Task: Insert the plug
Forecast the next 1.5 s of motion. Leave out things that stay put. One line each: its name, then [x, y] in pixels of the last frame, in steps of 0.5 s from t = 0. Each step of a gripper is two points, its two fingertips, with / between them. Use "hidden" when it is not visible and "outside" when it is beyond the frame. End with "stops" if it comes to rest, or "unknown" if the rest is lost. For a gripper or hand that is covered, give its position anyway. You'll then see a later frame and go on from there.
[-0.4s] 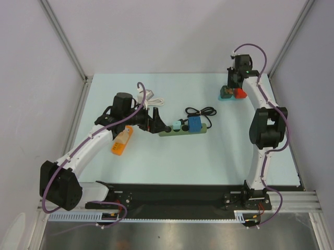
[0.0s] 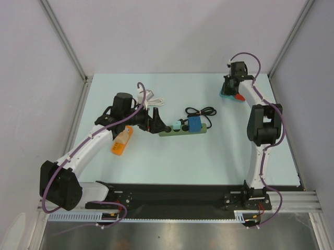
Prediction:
robot's left gripper: [157, 124]/[168, 128] [157, 121]/[168, 126] [146, 102]/[157, 114] [139, 111]/[151, 123]
robot's right gripper: [227, 94]/[227, 94] [219, 87]/[229, 88] [210, 99]/[226, 101] [218, 112]/[234, 114]

